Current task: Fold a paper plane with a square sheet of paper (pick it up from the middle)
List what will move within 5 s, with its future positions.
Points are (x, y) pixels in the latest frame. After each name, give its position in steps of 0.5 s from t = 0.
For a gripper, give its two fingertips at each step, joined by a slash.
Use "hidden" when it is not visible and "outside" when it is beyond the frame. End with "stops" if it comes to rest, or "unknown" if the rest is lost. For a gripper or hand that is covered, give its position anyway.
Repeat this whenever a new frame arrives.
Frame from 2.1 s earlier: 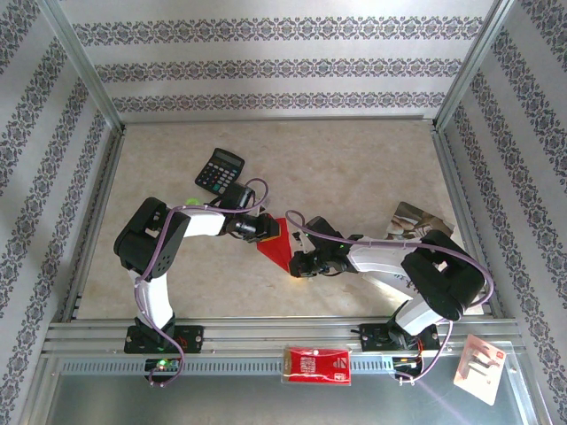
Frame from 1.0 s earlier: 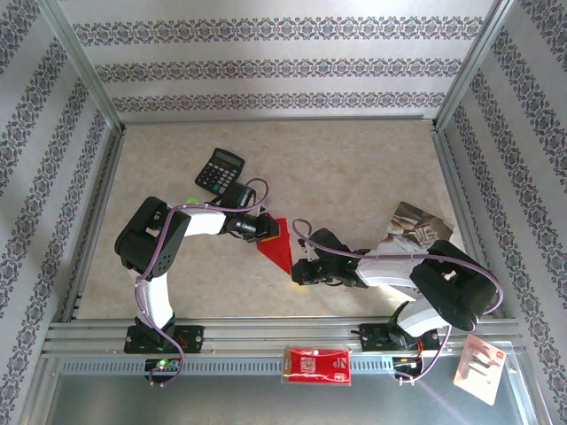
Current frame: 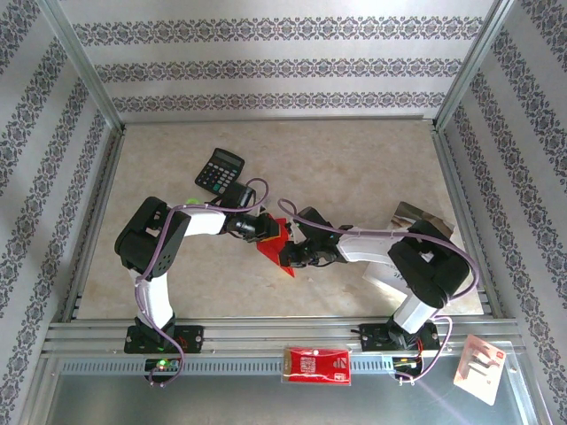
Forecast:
robot's left gripper: (276, 236)/(279, 235) (276, 236)/(279, 235) (276, 236)/(279, 235) (276, 236)/(279, 235) (276, 237)/(279, 235) (276, 237)/(279, 235) (276, 236)/(280, 234) (270, 230)/(277, 227) (284, 257)/(284, 257) (287, 260)/(287, 260) (289, 261)/(289, 261)
robot's right gripper: (280, 263)/(281, 263) (281, 265)/(281, 265) (286, 269)/(286, 269) (295, 279)/(295, 279) (285, 265)/(285, 265) (289, 270)/(290, 270) stops

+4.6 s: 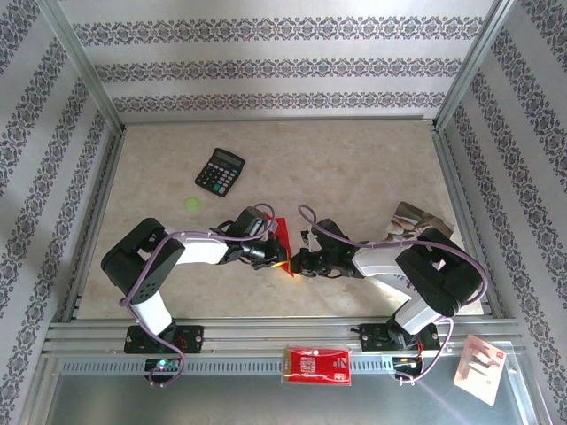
robot's left gripper: (288, 260)/(288, 260) (289, 261)/(289, 261) (288, 260)/(288, 260) (285, 254)/(285, 254) (280, 244)/(280, 244) (279, 241)/(279, 241) (278, 236)/(279, 236) (276, 226)/(277, 225) (268, 207)/(269, 206) (255, 209)/(261, 206) (266, 233)/(270, 231)
robot's right gripper: (290, 269)/(290, 270) (290, 269)/(290, 269) (290, 270)/(291, 270) (290, 270)/(290, 270) (290, 270)/(290, 270) (290, 270)/(290, 270) (290, 270)/(290, 270) (290, 270)/(291, 270) (291, 270)/(291, 270) (296, 265)/(299, 265) (290, 247)/(297, 248)

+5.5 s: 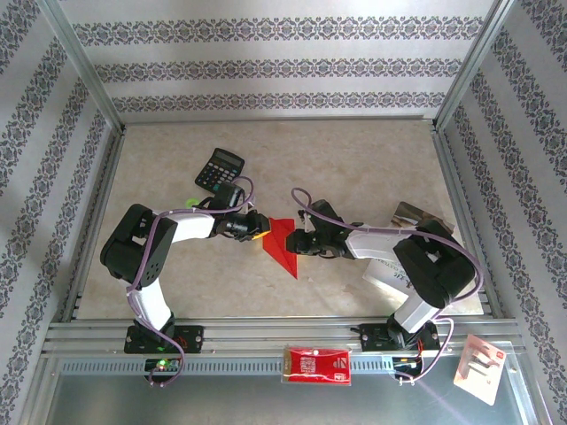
red folded paper: (281, 243) (280, 242) (332, 193) (312, 232) (299, 234) (285, 236) (275, 238) (276, 239) stops
robot's left gripper: (267, 232)/(271, 230) (264, 229)/(268, 227) (241, 208)/(245, 206) (223, 213)/(227, 210) (220, 219)/(225, 214) (252, 239)/(257, 236) (262, 244)/(266, 241) (276, 245)/(278, 244) (275, 248)/(276, 248) (262, 253)/(267, 251) (276, 252)/(278, 252)
robot's right gripper: (287, 246)/(293, 246) (287, 245)/(287, 245) (328, 203)/(328, 203) (304, 241)/(304, 241) (275, 243)/(282, 240) (304, 252)/(304, 252) (278, 252)/(279, 252) (305, 226)/(310, 228) (303, 232)/(309, 233) (306, 238)/(312, 239) (304, 239)/(311, 241)

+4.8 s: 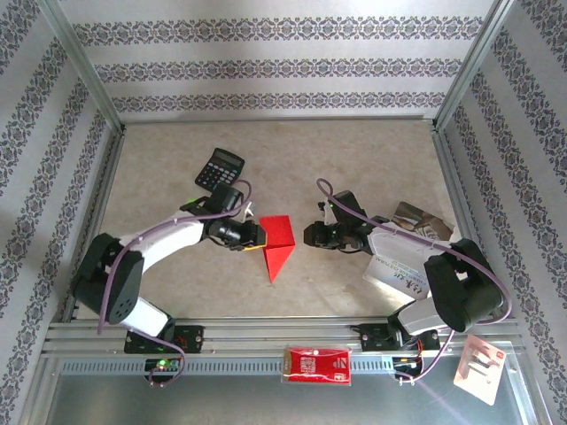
robot's left gripper: (260, 246)/(266, 244) (272, 256)/(272, 256) (268, 256)/(269, 256) (268, 257)/(268, 257) (268, 257)/(269, 257) (268, 257)/(269, 256) (267, 249)/(274, 249) (270, 263)/(283, 272) (273, 256)/(287, 267) (272, 258)/(281, 265) (275, 260)/(279, 263)
robot's right gripper: (305, 239)/(311, 240) (300, 241)/(308, 242) (288, 240)/(298, 242) (285, 240)/(294, 243) (287, 241)/(291, 243) (290, 244)/(292, 244) (296, 247)/(296, 247) (294, 243)/(294, 243) stops

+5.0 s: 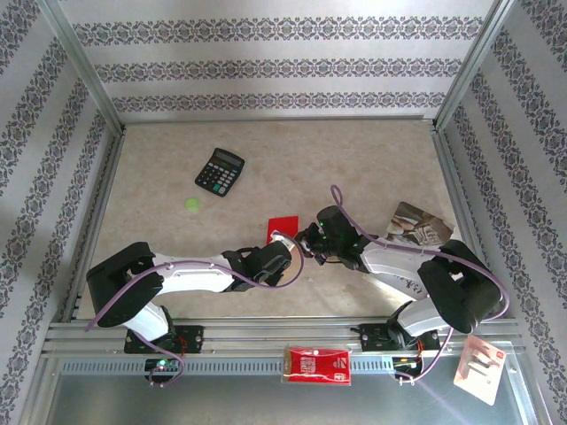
red folded paper: (281, 242) (281, 245) (283, 248) (290, 252) (295, 256) (294, 255) (296, 254) (298, 254) (296, 254) stops
robot's left gripper: (275, 260)/(279, 263) (276, 262)/(276, 262) (276, 267)/(276, 267) (285, 273)/(285, 273) (283, 273)/(283, 273) (283, 272)/(283, 272) (285, 267)/(285, 267) (287, 271)/(287, 271) (285, 271)/(286, 272) (280, 267)/(287, 272) (281, 264)/(286, 269)
robot's right gripper: (293, 243)/(293, 244) (293, 244)/(293, 244) (297, 235)/(300, 239) (305, 225)/(310, 228) (304, 232)/(309, 234) (297, 237)/(302, 238) (301, 236)/(313, 238) (304, 238)/(317, 244) (311, 241)/(312, 242) stops

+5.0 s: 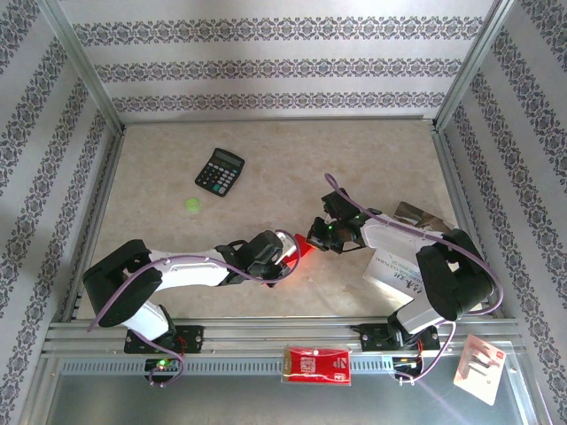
robot's left gripper: (281, 264)/(286, 269) (285, 269)/(285, 269) (293, 275)/(293, 275) stops
robot's right gripper: (309, 243)/(309, 243) (307, 240)/(307, 240) (307, 231)/(314, 234) (313, 228)/(321, 230) (310, 238)/(318, 240) (307, 240)/(315, 241) (305, 246)/(313, 247) (297, 252)/(301, 252) (295, 254)/(298, 254) stops

